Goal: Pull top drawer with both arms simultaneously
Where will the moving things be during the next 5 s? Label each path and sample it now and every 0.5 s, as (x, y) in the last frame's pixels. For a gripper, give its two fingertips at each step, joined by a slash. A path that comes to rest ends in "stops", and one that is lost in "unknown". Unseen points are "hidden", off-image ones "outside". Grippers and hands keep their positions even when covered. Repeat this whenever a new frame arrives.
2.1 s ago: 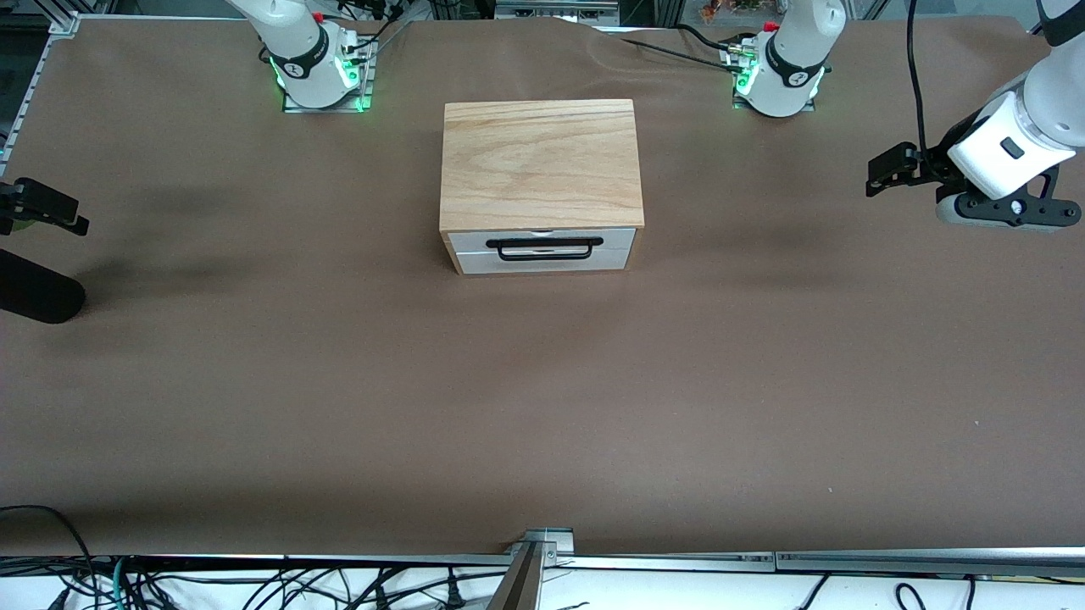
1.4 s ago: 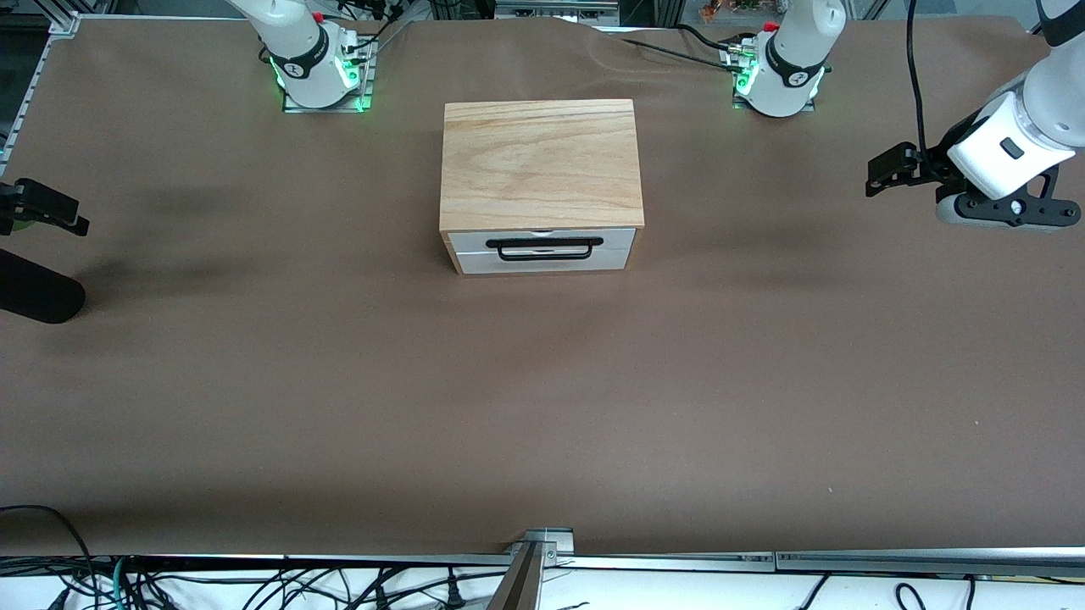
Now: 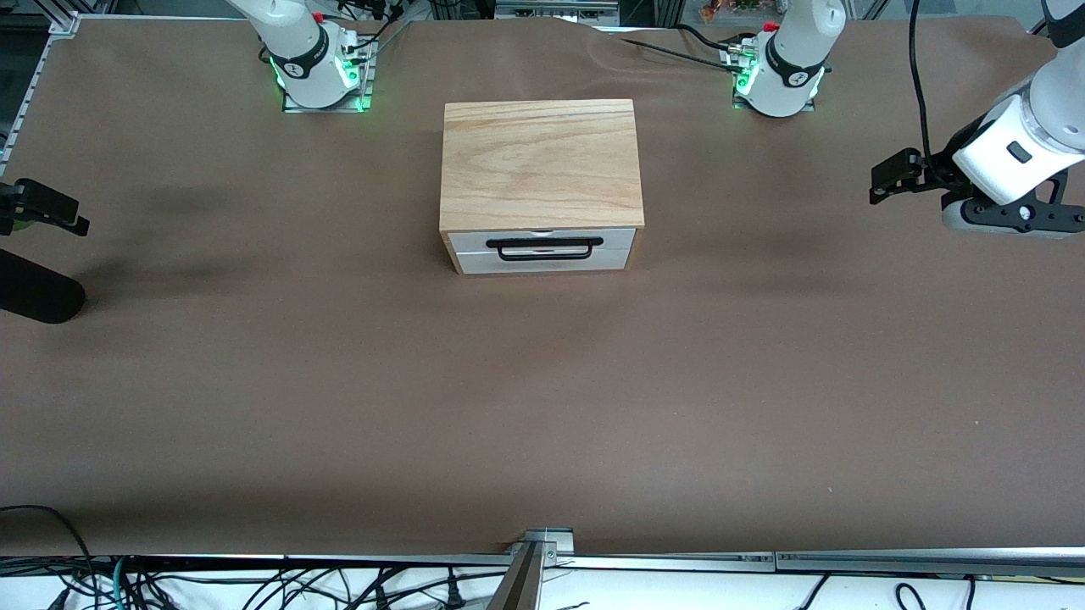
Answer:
robot's left gripper: (873, 196)/(939, 202) (870, 202)/(935, 207) (867, 212)/(932, 217) (825, 262)/(882, 267) (708, 286)/(745, 293) (631, 284)/(650, 298) (596, 262)/(605, 284) (578, 240)/(582, 259) (576, 241)/(577, 252) stops
robot's right gripper: (12, 228)/(82, 229) (12, 228)/(82, 229) (14, 229)/(84, 229) (124, 258)/(179, 254) (258, 295)/(281, 291) (330, 314)/(334, 305) (413, 310)/(408, 297) (460, 299)/(456, 283) (489, 287)/(485, 269) (503, 277)/(500, 258) (510, 272)/(508, 256)

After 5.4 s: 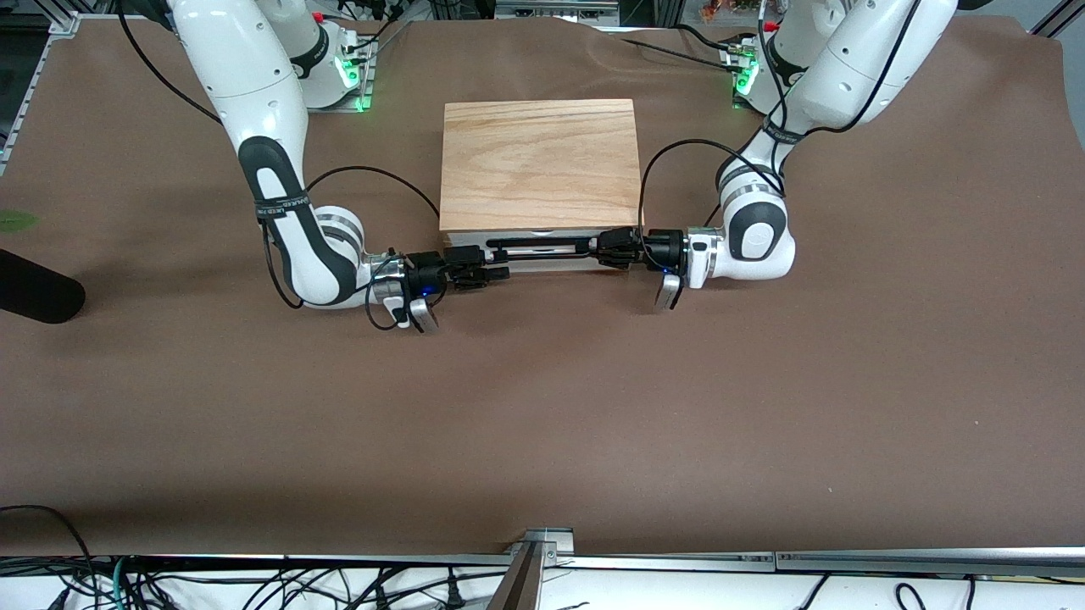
robot's right gripper: (511, 271)/(509, 255) (513, 267)/(512, 253) (514, 257)/(513, 243) (516, 250)/(516, 242) (513, 255)/(512, 247) (513, 255)/(513, 247) (514, 254)/(514, 249) (514, 257)/(514, 253) (513, 270)/(513, 266) (512, 285)/(512, 280) (519, 277)/(519, 272)

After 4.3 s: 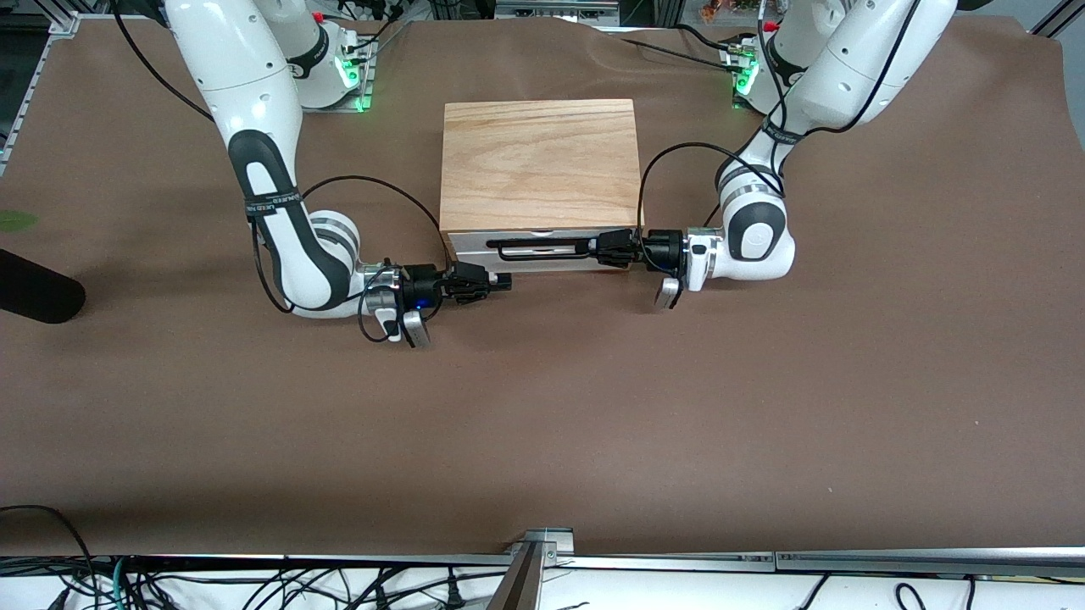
white-fronted wooden drawer with black handle: (542, 185) (542, 185) (542, 185) (542, 185) (542, 185) (542, 186) (542, 190) (542, 195) (542, 204) (542, 216) (542, 227)
robot's left gripper: (575, 246)/(576, 249) (575, 246)/(576, 249) (575, 246)/(576, 249) (575, 246)/(575, 249) (575, 246)/(575, 249) (575, 246)/(575, 249) (575, 246)/(575, 249) (576, 256)/(577, 259) (577, 268)/(577, 270) (577, 279)/(577, 280) (575, 292)/(576, 293)
robot's right gripper: (513, 282)/(513, 277) (516, 281)/(516, 277) (519, 268)/(519, 263) (517, 264)/(517, 258) (518, 252)/(519, 246) (518, 251)/(519, 247) (519, 251)/(519, 248) (520, 262)/(521, 259) (520, 274)/(521, 271) (521, 285)/(521, 282) (519, 297)/(519, 294)

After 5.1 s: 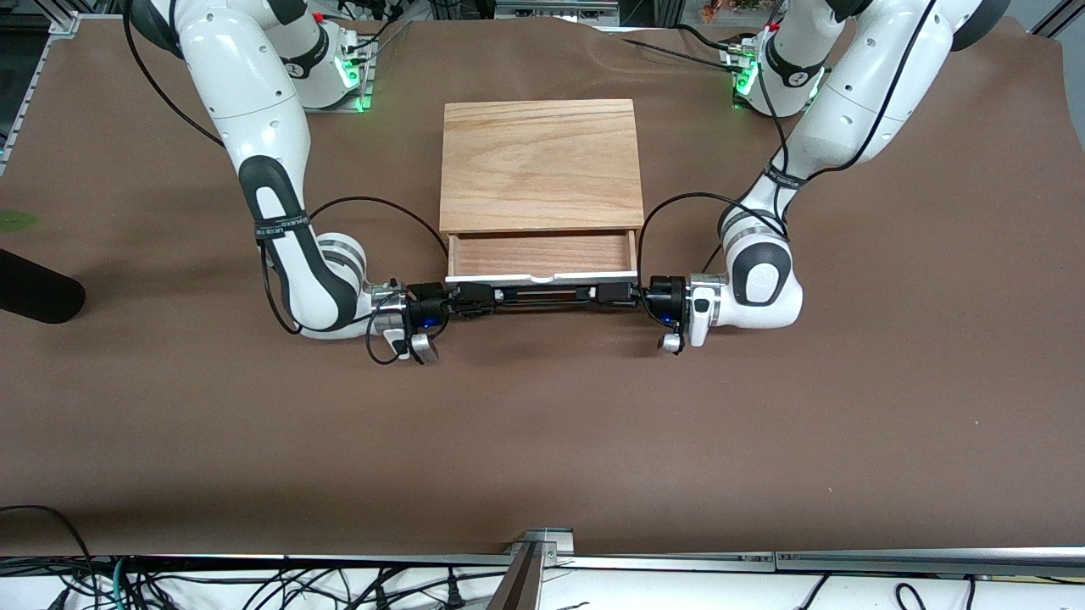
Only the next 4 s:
robot's left gripper: (575, 293)/(576, 294) (575, 301)/(575, 302) (576, 304)/(576, 305) (582, 308)/(583, 309) (602, 312)/(601, 312) (626, 311)/(628, 313) (700, 297)/(717, 309) (785, 240)/(831, 259) (880, 208)/(948, 225)
robot's right gripper: (519, 297)/(519, 295) (518, 304)/(518, 302) (519, 309)/(519, 306) (518, 312)/(518, 309) (497, 339)/(498, 333) (431, 361)/(443, 350) (293, 367)/(328, 350) (154, 339)/(212, 315) (26, 284)/(103, 271)

